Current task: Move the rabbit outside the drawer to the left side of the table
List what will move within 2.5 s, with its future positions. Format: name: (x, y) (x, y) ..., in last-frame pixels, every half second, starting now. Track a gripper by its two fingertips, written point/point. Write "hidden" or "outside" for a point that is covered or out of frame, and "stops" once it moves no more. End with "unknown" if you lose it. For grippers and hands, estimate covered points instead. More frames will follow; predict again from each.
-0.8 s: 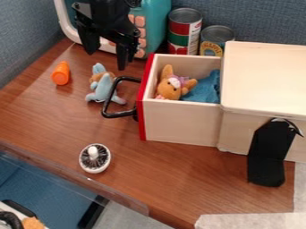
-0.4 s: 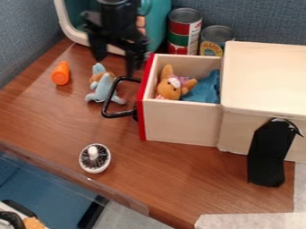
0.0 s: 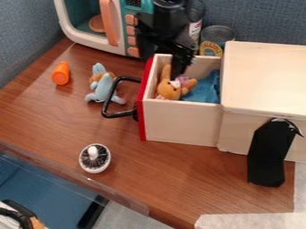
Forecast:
orange plush rabbit: (173, 86) (171, 87) (170, 89) (158, 81) (104, 90) (51, 98)
black robot gripper: (145, 62)/(175, 78) (164, 79)/(189, 96) (167, 85)/(179, 94) (153, 71)/(163, 80) (99, 80)/(110, 88) (45, 88)/(57, 96)

